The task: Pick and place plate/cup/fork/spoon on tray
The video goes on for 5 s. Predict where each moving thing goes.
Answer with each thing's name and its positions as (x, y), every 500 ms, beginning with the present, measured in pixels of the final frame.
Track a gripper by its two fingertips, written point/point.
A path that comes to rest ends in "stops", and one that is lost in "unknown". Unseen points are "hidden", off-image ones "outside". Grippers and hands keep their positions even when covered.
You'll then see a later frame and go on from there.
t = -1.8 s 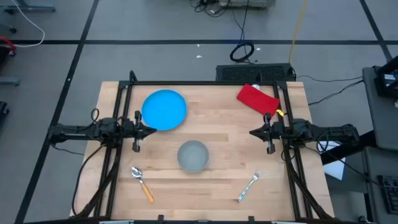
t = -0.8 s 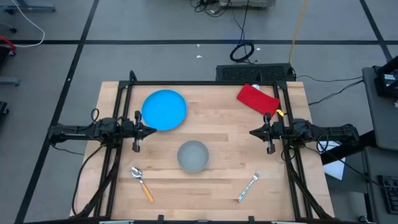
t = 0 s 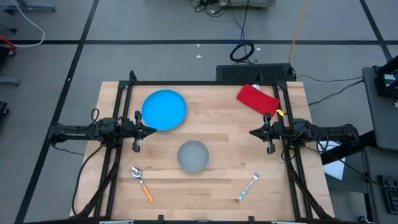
robot's left gripper: (157, 130)/(157, 131) (157, 130)/(157, 131) (157, 130)/(157, 131) (157, 130)/(157, 131) (157, 130)/(157, 131) (157, 130)/(157, 131) (157, 130)/(157, 131) (156, 129)/(156, 130) (157, 129)/(157, 130) (161, 123)/(161, 125) (166, 124)/(167, 131)

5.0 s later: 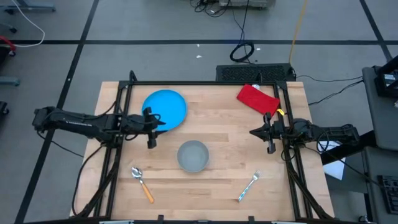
blue plate: (164, 110) (164, 110) (164, 110) (164, 110) (164, 110) (164, 110) (164, 110) (166, 110) (170, 108) (186, 104) (199, 105)
robot's left gripper: (166, 124)/(167, 131) (165, 121)/(167, 131) (163, 123)/(164, 133) (158, 126)/(158, 136) (159, 124)/(158, 134) (158, 126)/(157, 132) (159, 128)/(158, 131) (160, 130)/(160, 130) (163, 129)/(163, 129) (178, 123)/(178, 123) (188, 123)/(188, 123)

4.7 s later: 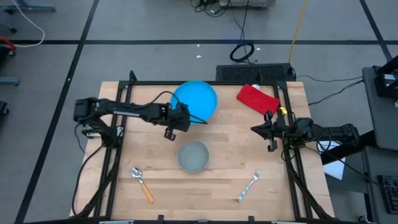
blue plate: (194, 102) (202, 108) stops
robot's left gripper: (184, 122)/(184, 122) (188, 124)/(188, 124) (190, 124)/(189, 124) (190, 120)/(188, 123) (191, 116)/(189, 122) (184, 119)/(184, 125) (174, 128)/(174, 135) (172, 136)/(173, 142) stops
robot's right gripper: (251, 129)/(251, 129) (250, 126)/(250, 126) (250, 124)/(250, 124) (248, 125)/(248, 125) (247, 126)/(247, 126) (245, 131)/(245, 131) (240, 134)/(240, 133) (228, 143)/(228, 137) (217, 156)/(215, 148) (206, 169)/(204, 161) (203, 176)/(199, 164)

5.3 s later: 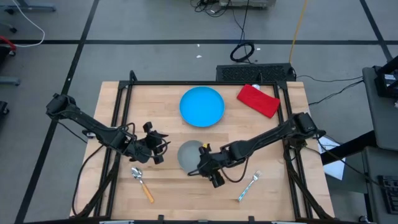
gray bowl: (193, 156) (193, 156) (193, 156) (196, 154) (199, 134) (201, 110) (202, 97) (202, 101) stops
robot's right gripper: (203, 176)/(199, 166) (202, 171)/(199, 166) (203, 171)/(201, 168) (203, 169)/(203, 168) (204, 151)/(204, 151) (203, 125)/(203, 125) (201, 112)/(201, 112) (199, 114)/(199, 114) (199, 115)/(199, 113) (198, 117)/(199, 111) (212, 128)/(213, 121)

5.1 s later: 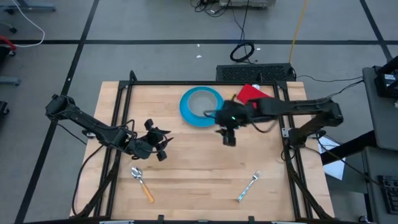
fork with blue handle: (249, 186) (249, 186) (249, 186) (249, 186) (249, 186) (249, 186) (249, 186) (249, 186) (250, 186) (248, 184) (242, 175)
robot's right gripper: (217, 131)/(217, 124) (233, 149)/(233, 141) (242, 168)/(242, 159) (250, 174)/(249, 166) (256, 185)/(254, 176) (255, 187)/(251, 180) (254, 190)/(249, 183) (253, 187)/(250, 184) (251, 187)/(250, 185) (249, 186)/(249, 186) (240, 174)/(240, 174)

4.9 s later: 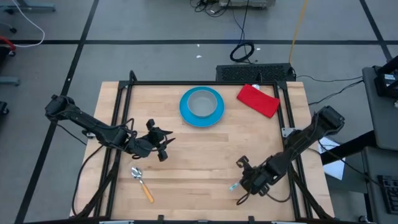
fork with blue handle: (244, 179) (237, 163) (229, 145) (224, 137) stops
robot's left gripper: (173, 132)/(176, 138) (178, 134)/(181, 141) (191, 133)/(195, 146) (206, 134)/(210, 147) (208, 134)/(210, 140) (209, 136)/(211, 140) (210, 136)/(211, 140) stops
robot's right gripper: (243, 178)/(242, 178) (235, 164)/(235, 164) (229, 144)/(229, 144) (222, 135)/(222, 135) (220, 135)/(220, 135) (220, 135)/(220, 135) (219, 137)/(219, 137) stops

